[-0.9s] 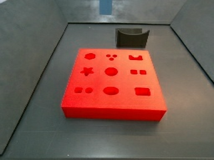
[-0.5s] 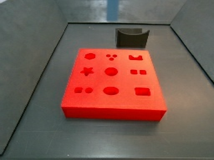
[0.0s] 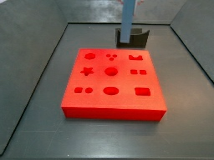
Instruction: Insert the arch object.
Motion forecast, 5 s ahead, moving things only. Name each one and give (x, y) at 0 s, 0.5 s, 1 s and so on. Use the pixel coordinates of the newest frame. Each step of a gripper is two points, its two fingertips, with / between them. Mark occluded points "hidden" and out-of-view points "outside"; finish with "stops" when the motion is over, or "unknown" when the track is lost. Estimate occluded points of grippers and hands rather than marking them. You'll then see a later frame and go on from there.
blue arch peg: (128, 19) (131, 29) (133, 30) (134, 31) (136, 30) (137, 33) (141, 35) (140, 37) (140, 40) (139, 42) (138, 44)
gripper: (136, 14)/(121, 14) (141, 26)/(127, 24) (141, 30)/(129, 27) (139, 32)/(131, 27) (139, 31)/(134, 25) (137, 34)/(134, 28) (145, 36)/(143, 30) (142, 41)/(140, 35) (142, 42)/(140, 36) stops

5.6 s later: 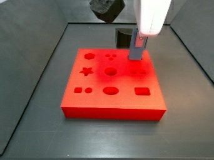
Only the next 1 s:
blue arch peg: (137, 46) (137, 53) (136, 57)
gripper: (139, 47)/(138, 41) (137, 55)/(136, 48) (138, 59)/(137, 52)

